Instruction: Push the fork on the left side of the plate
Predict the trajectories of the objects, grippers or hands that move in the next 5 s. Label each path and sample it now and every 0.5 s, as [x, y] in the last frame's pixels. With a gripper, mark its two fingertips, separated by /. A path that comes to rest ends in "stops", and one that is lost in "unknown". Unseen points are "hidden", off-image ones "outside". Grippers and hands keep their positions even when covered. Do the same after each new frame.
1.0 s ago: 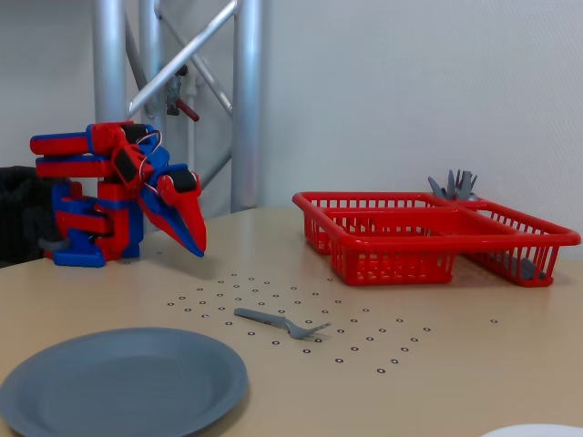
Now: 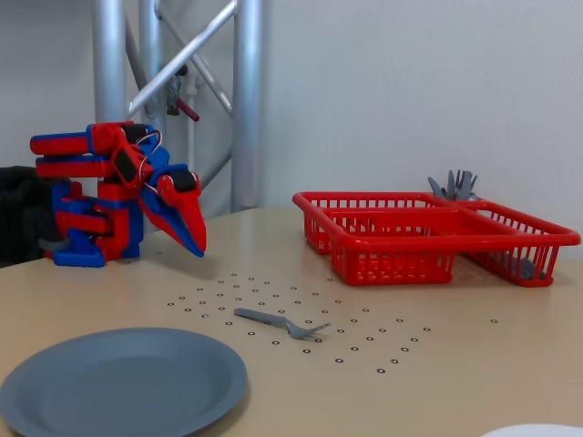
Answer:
gray plastic fork: [281, 323] [281, 323] [281, 323] [281, 323] [281, 323] [280, 323] [280, 324] [280, 324] [270, 328] [254, 335] [237, 341]
gripper: [207, 261]/[207, 261] [207, 261]/[207, 261] [199, 263]/[199, 263] [230, 241]/[230, 241] [280, 270]/[280, 270] [305, 300]/[305, 300] [304, 305]/[304, 305] [289, 317]/[289, 317] [277, 324]/[277, 324] [263, 330]/[263, 330] [243, 336]/[243, 336]

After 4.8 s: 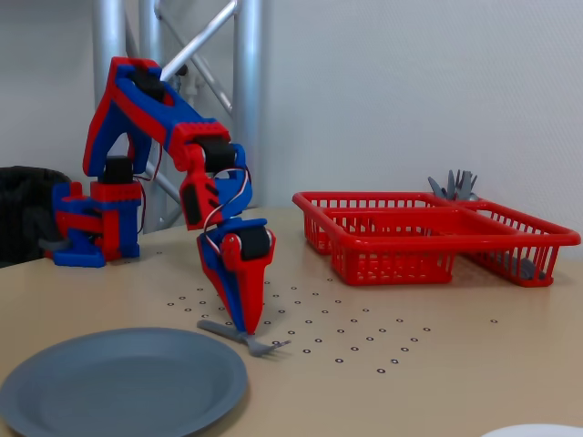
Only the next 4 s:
gray plastic fork: [242, 339] [228, 345] [222, 348] stops
gripper: [253, 333]/[253, 333] [235, 342]/[235, 342] [265, 317]/[265, 317] [246, 200]/[246, 200] [233, 218]/[233, 218] [227, 238]/[227, 238] [205, 261]/[205, 261] stops

